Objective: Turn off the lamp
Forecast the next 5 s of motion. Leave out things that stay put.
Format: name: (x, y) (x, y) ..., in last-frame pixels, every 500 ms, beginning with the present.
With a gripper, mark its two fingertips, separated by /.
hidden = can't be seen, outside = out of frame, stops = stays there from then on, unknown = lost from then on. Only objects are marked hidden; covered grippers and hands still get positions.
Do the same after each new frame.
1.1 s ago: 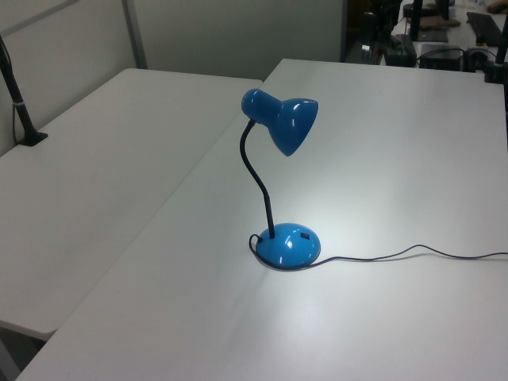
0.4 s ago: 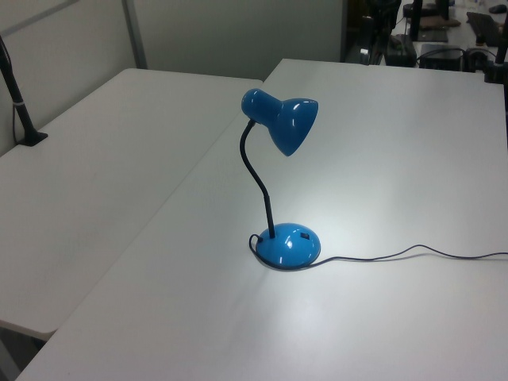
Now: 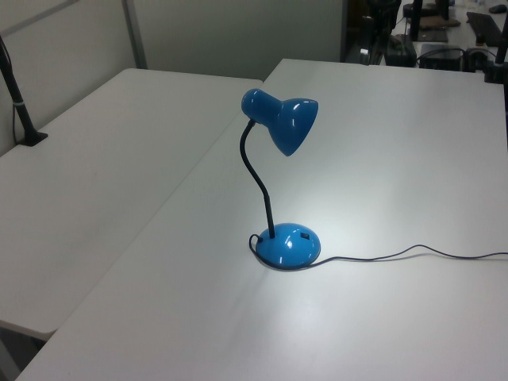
gripper: (381, 52)/(366, 65) (382, 55)/(371, 69) (381, 66)/(379, 81) (380, 97)/(383, 111) (374, 155)/(374, 156) (344, 204)/(344, 205) (321, 226)/(321, 226) (317, 233)/(317, 233) (316, 236)/(316, 236) stops

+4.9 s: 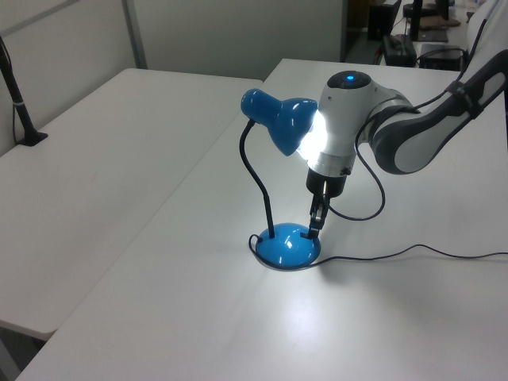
gripper: (313, 235)/(313, 236) (313, 236)/(313, 236) (312, 235)/(312, 235) (312, 234)/(312, 234) (309, 232)/(309, 232) (309, 233)/(309, 234) (310, 235)/(310, 235) (342, 243)/(342, 243) (385, 167)/(386, 187) (384, 82)/(374, 103) (378, 57)/(363, 73)

